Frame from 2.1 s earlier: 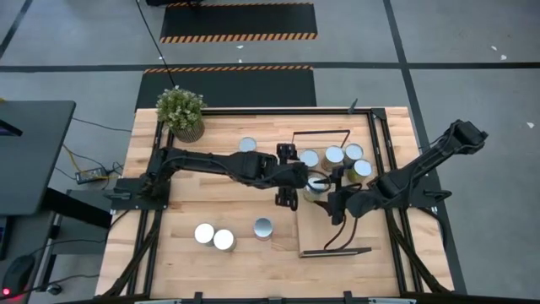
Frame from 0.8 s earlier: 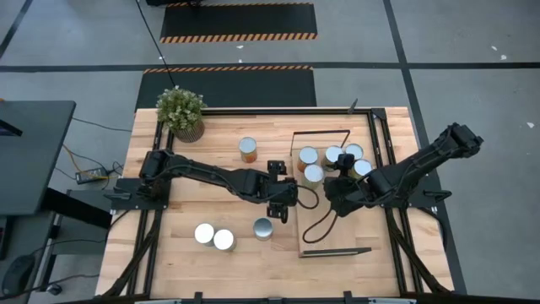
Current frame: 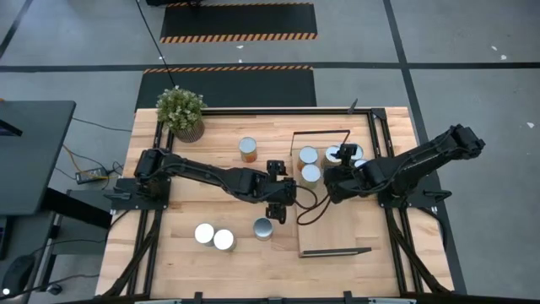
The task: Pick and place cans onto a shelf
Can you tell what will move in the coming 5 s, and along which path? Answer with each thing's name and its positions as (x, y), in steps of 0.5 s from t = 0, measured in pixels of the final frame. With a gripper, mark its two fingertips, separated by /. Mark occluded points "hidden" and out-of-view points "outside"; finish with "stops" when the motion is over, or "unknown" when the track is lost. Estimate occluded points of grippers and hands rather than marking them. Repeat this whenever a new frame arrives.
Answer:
orange can: (248, 149) (248, 149) (248, 149) (248, 149) (248, 149) (248, 149) (248, 149) (248, 149) (251, 151) (256, 153) (261, 155)
robot's left gripper: (287, 175)/(287, 197) (286, 172)/(286, 196) (285, 172)/(286, 196) (284, 172)/(284, 196) (280, 173)/(281, 197) (257, 163)/(261, 186) (230, 145)/(240, 161) (237, 143)/(245, 159) (246, 142)/(251, 159) (250, 143)/(255, 160) (258, 143)/(261, 158)
robot's right gripper: (328, 171)/(332, 154) (343, 161)/(347, 145) (346, 151)/(352, 135) (334, 163)/(338, 147) (333, 176)/(336, 159) (314, 189)/(317, 170) (308, 191)/(311, 172) stops

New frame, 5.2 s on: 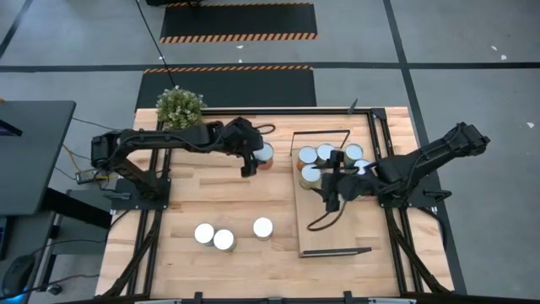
orange can: (263, 156) (280, 171) (284, 173) (285, 172) (291, 171) (306, 171) (320, 170) (331, 173) (332, 177) stops
robot's left gripper: (264, 146)/(266, 163) (282, 160)/(281, 180) (284, 162)/(283, 182) (285, 161)/(284, 181) (285, 159)/(284, 184) (272, 146)/(274, 173) (267, 165)/(268, 191) (267, 169)/(268, 194) stops
robot's right gripper: (311, 187)/(313, 169) (302, 183)/(304, 163) (291, 185)/(292, 160) (285, 181)/(285, 160) (285, 181)/(285, 162) (297, 178)/(297, 158) (321, 181)/(321, 162) (333, 182)/(335, 165) (332, 185)/(335, 170) stops

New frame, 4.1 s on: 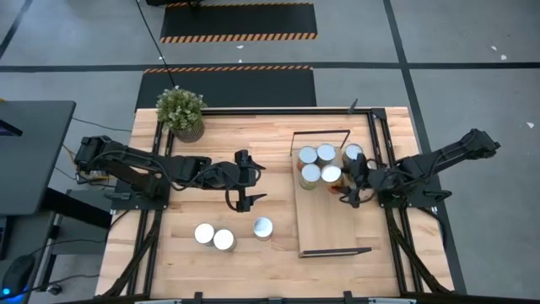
robot's left gripper: (266, 169)/(267, 193) (265, 169)/(266, 194) (266, 171)/(267, 195) (266, 171)/(267, 195) (266, 171)/(267, 195) (275, 172)/(278, 195) (278, 174)/(281, 196) (278, 174)/(281, 197) (269, 186)/(268, 209) (247, 205)/(247, 228) (248, 203)/(248, 226)
robot's right gripper: (332, 187)/(336, 171) (331, 187)/(335, 172) (332, 186)/(336, 169) (332, 184)/(337, 166) (332, 181)/(336, 163) (326, 182)/(330, 163) (330, 190)/(333, 170) (334, 182)/(337, 164) (320, 193)/(323, 172) (301, 214)/(298, 191) (317, 179)/(321, 158)

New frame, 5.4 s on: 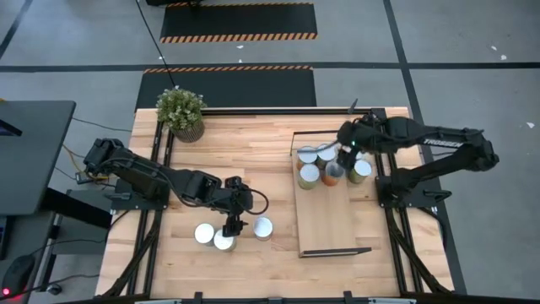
green can: (359, 171) (359, 171) (359, 171) (359, 171) (360, 171) (360, 169) (360, 168) (355, 155) (325, 164) hidden hidden
robot's right gripper: (338, 151)/(348, 135) (346, 151)/(358, 136) (353, 162)/(366, 150) (353, 167)/(367, 155) (353, 169)/(366, 158) (354, 174)/(367, 163) (356, 173)/(368, 162) (358, 154)/(371, 142) (326, 165)/(331, 147) (311, 203)/(308, 182) (316, 217)/(308, 199)

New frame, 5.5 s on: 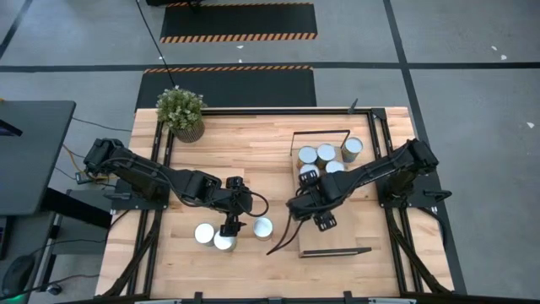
robot's right gripper: (316, 213)/(308, 192) (319, 202)/(313, 181) (335, 177)/(336, 154) (345, 156)/(351, 136) (345, 142)/(354, 125) (349, 155)/(360, 140) (348, 151)/(360, 138) (348, 155)/(359, 141) (347, 157)/(358, 143) (350, 165)/(360, 151) (355, 173)/(365, 158)

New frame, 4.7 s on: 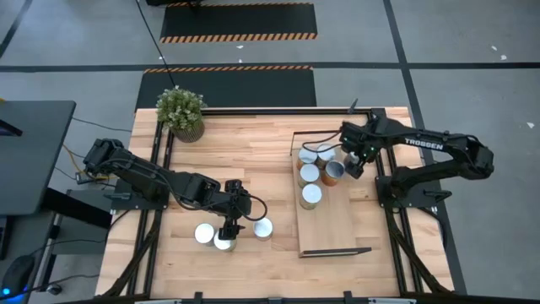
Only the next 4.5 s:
olive can with silver lid: (354, 160) (357, 158) (357, 159) (357, 160) (357, 160) (357, 160) (356, 159) (356, 156) (358, 169) (359, 182)
robot's right gripper: (353, 172)/(363, 157) (352, 164)/(362, 149) (352, 159)/(364, 144) (351, 160)/(363, 145) (351, 159)/(363, 144) (352, 161)/(366, 149) (352, 164)/(367, 152) (354, 162)/(365, 152) (358, 168)/(370, 157) (359, 197)/(369, 183)

